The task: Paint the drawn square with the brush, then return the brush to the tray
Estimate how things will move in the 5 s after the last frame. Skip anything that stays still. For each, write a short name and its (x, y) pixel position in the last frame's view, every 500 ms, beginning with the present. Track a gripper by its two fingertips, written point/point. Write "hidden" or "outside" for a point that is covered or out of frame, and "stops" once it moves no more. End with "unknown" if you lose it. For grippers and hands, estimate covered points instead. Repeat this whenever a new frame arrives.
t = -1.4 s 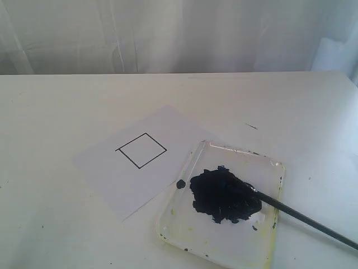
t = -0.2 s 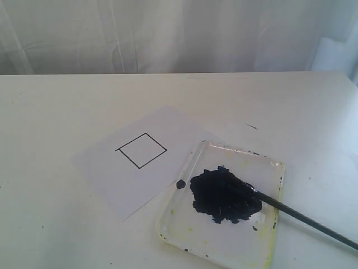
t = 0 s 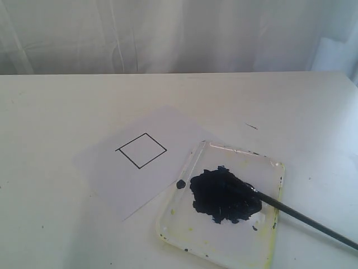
robot's left gripper: outside outside (17, 105)/(36, 105) (54, 122)/(82, 128) (82, 144)/(105, 158) (79, 150)/(101, 166) (81, 158)/(101, 175) stops
robot's right gripper: outside outside outside outside outside outside outside outside (323, 163)/outside (308, 196)/(340, 186) (305, 210)/(330, 196)

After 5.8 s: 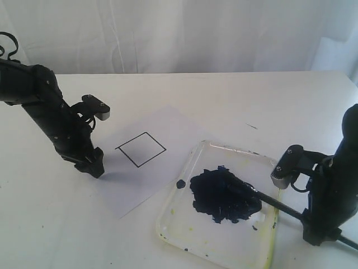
black paintbrush: (298, 215) (299, 214) (301, 206) (302, 178) (270, 154) (234, 135) (209, 116) (192, 111) (186, 119) (181, 121) (180, 120)
robot's right gripper: (318, 228)/(335, 206) (325, 226)/(332, 216) (329, 212)/(332, 207) (338, 195)/(342, 190) (296, 154)/(300, 150) (264, 136)/(266, 131) (242, 106)/(244, 100) (242, 102)/(242, 96) (224, 87)/(223, 81) (221, 93)/(219, 88) (220, 100)/(218, 94)

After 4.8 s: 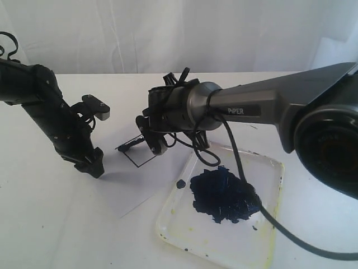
black paintbrush: (180, 120) (180, 120) (181, 121) (182, 121) (184, 122) (185, 123) (186, 126) (187, 129) (190, 133) (194, 133) (199, 132)
robot's right gripper: (220, 97)/(218, 92) (220, 97)/(219, 91) (220, 100)/(219, 95) (224, 99)/(223, 94) (226, 100)/(225, 95) (227, 102)/(225, 97) (223, 98)/(221, 93) (225, 104)/(223, 99) (230, 107)/(227, 103) (234, 108)/(231, 103) (242, 109)/(239, 104)

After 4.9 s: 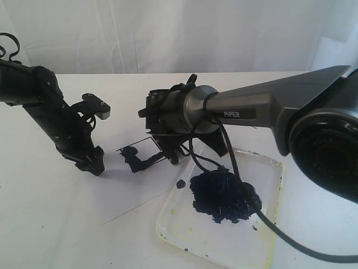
black paintbrush: (197, 133) (207, 128) (208, 128) (204, 132) (210, 130) (216, 128) (214, 128) (212, 127) (210, 125) (208, 118) (204, 114)
robot's right gripper: (240, 109)/(238, 104) (250, 106)/(247, 101) (249, 107)/(247, 102) (247, 109)/(245, 104) (257, 110)/(255, 105) (261, 110)/(259, 104) (259, 110)/(257, 104) (255, 105)/(253, 100) (255, 104)/(252, 99) (249, 100)/(247, 95) (246, 95)/(244, 89)

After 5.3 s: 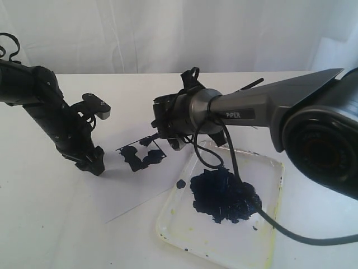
black paintbrush: (201, 111) (197, 104) (198, 105) (199, 107) (200, 108) (202, 109) (203, 110) (205, 118) (207, 127) (210, 130) (206, 131)
white paper sheet with drawn square: (143, 160) (143, 160) (143, 160) (143, 160) (143, 161) (143, 161) (143, 162) (142, 165) (141, 168) (139, 171) (136, 177)
robot's right gripper: (243, 94)/(241, 88) (239, 86)/(237, 81) (239, 90)/(237, 85) (240, 90)/(239, 84) (242, 90)/(240, 84) (244, 92)/(241, 87) (245, 93)/(243, 88) (247, 98)/(245, 93) (252, 105)/(249, 100) (253, 109)/(250, 104) (250, 111)/(247, 106)

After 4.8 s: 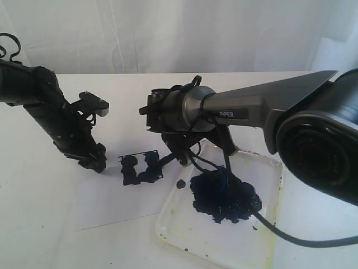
black paintbrush: (208, 134) (204, 126) (195, 127) (190, 131) (191, 135) (194, 132) (187, 133) (185, 132) (192, 128) (197, 127) (191, 132)
robot's right gripper: (251, 112)/(248, 107) (249, 105)/(247, 99) (239, 106)/(237, 100) (230, 107)/(229, 101) (231, 115)/(229, 110) (245, 110)/(243, 105) (230, 110)/(228, 104) (230, 110)/(229, 105) (242, 110)/(240, 104) (238, 110)/(236, 104) (230, 112)/(229, 106)

